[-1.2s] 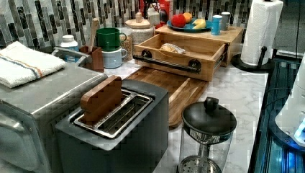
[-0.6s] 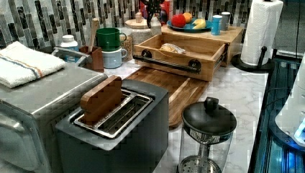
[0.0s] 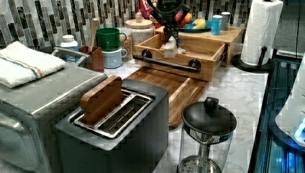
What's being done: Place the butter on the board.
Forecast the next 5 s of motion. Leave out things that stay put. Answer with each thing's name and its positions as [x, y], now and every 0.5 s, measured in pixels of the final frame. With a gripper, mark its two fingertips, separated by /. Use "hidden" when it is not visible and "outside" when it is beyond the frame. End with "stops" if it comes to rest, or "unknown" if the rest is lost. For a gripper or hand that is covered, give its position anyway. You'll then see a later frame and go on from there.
stick of butter: [170, 48] [175, 68] [174, 84] [172, 93] [171, 99] [171, 102] stops
robot gripper: [166, 45]/[178, 47] [171, 65]/[183, 66] [170, 81]/[183, 83] [167, 91]/[180, 93] [164, 99]/[179, 102] [159, 100]/[181, 104] [152, 96]/[185, 101] stops

